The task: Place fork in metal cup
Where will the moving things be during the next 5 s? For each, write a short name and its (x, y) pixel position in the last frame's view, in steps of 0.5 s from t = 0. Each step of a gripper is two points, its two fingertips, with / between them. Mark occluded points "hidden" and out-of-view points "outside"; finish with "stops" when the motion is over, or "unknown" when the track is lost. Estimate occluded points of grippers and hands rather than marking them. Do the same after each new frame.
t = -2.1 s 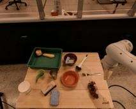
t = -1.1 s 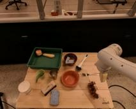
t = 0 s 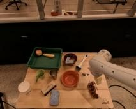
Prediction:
metal fork: (91, 74) (91, 74) (91, 74) (91, 74) (91, 74) (91, 74) (91, 74) (91, 74) (91, 74) (90, 74) (88, 73)
robot's right gripper: (98, 83)/(89, 70) (97, 84)/(87, 71) (98, 85)/(87, 73) (98, 86)/(87, 74) (98, 84)/(87, 73) (97, 83)/(88, 71) (96, 80)/(89, 68) (95, 79)/(88, 67) (93, 79)/(87, 68) (91, 77)/(89, 73) (91, 75)/(90, 75)

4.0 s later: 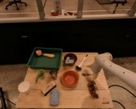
metal fork: (91, 74) (90, 74) (88, 73) (87, 72) (86, 71) (85, 70) (83, 69) (82, 68) (81, 67) hidden hidden
robot's right gripper: (93, 79)/(87, 68) (91, 77)/(89, 73) (91, 75)/(90, 75) (90, 74)/(89, 73) (89, 73)/(89, 72) (88, 72)/(87, 71) (85, 71)/(84, 70) (81, 71)/(80, 70) (79, 71)/(78, 70) (77, 71)/(76, 70) (76, 71)/(75, 70)

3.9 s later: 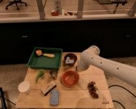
robot's right gripper: (79, 71)/(78, 70) (77, 71)/(77, 70) (76, 71)/(75, 70) (74, 70)/(73, 69) (72, 69)/(72, 69) (71, 68)/(71, 68) (70, 68)/(69, 68) (67, 69)/(66, 68) (64, 69)/(63, 68) (62, 69)/(61, 69) (60, 70)/(59, 69)

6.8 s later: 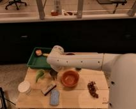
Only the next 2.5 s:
robot's right gripper: (57, 72)/(56, 71) (54, 72)/(53, 72) (53, 72)/(52, 72) (53, 72)/(52, 72) (52, 72)/(52, 72) (54, 72)/(50, 71)

